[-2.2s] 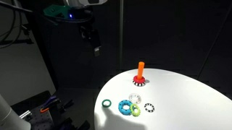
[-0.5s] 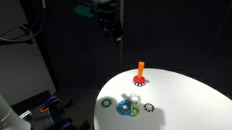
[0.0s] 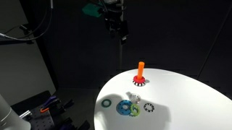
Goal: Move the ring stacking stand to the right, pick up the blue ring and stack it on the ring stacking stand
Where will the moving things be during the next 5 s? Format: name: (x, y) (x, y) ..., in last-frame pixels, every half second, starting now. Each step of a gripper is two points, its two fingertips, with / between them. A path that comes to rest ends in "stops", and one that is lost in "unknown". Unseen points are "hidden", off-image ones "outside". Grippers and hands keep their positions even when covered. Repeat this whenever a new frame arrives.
gripper: (123, 45)/(114, 40) (124, 45)/(115, 40) (130, 46)/(122, 41) (137, 50)/(128, 45) (143, 56)/(135, 51) (145, 61)/(137, 56) (146, 65)/(137, 60) (146, 67)/(138, 63) (146, 67)/(139, 63) (144, 67)/(140, 65) (143, 65)/(139, 63)

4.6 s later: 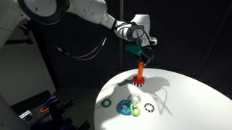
ring stacking stand with orange post: (140, 76) (138, 75) (137, 73) (134, 76) (130, 77) (127, 80) (126, 82) stops
gripper: (144, 67)/(140, 65) (144, 64)/(140, 62) (141, 63)/(137, 61) (138, 65)/(134, 63) (135, 67)/(131, 65) (131, 69)/(127, 67) (129, 72)/(125, 70) (131, 72)/(124, 68) (129, 64)/(120, 60) (123, 64)/(115, 59) (127, 70)/(118, 65)

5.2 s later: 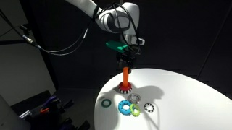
blue ring: (126, 107) (126, 107) (126, 107) (126, 107) (126, 107) (126, 107) (126, 107) (125, 107) (123, 107) (125, 104) (127, 96)
gripper: (129, 73)/(120, 67) (131, 77)/(121, 71) (131, 77)/(121, 71) (130, 81)/(120, 75) (127, 91)/(118, 83) (126, 99)/(118, 91) (124, 104)/(116, 96) (123, 106)/(116, 98) (121, 105)/(118, 102) (123, 102)/(120, 99) (124, 95)/(121, 93)

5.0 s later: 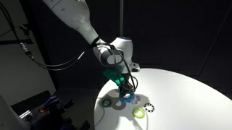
blue ring: (127, 96) (127, 87) (127, 78) (127, 69) (128, 65) (129, 64) (129, 65) (128, 66) stops
gripper: (124, 95)/(121, 93) (126, 87)/(122, 84) (125, 77)/(122, 75) (125, 69)/(121, 67) (126, 64)/(122, 62) (126, 64)/(123, 62) (127, 65)/(124, 63) (126, 66)/(123, 64) stops

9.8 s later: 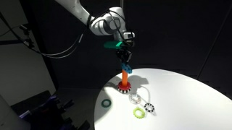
blue ring: (127, 68) (127, 69) (127, 69) (127, 69) (127, 70) (127, 70) (126, 70) (126, 71) (125, 72) (125, 76) (125, 81)
gripper: (127, 65)/(124, 64) (127, 65)/(124, 64) (127, 66)/(124, 66) (127, 67)/(125, 67) (128, 66)/(125, 66) (127, 67)/(124, 67) (126, 66)/(124, 67) (126, 67)/(124, 67) (126, 68)/(124, 68) (127, 67)/(121, 67) (125, 68)/(117, 67)

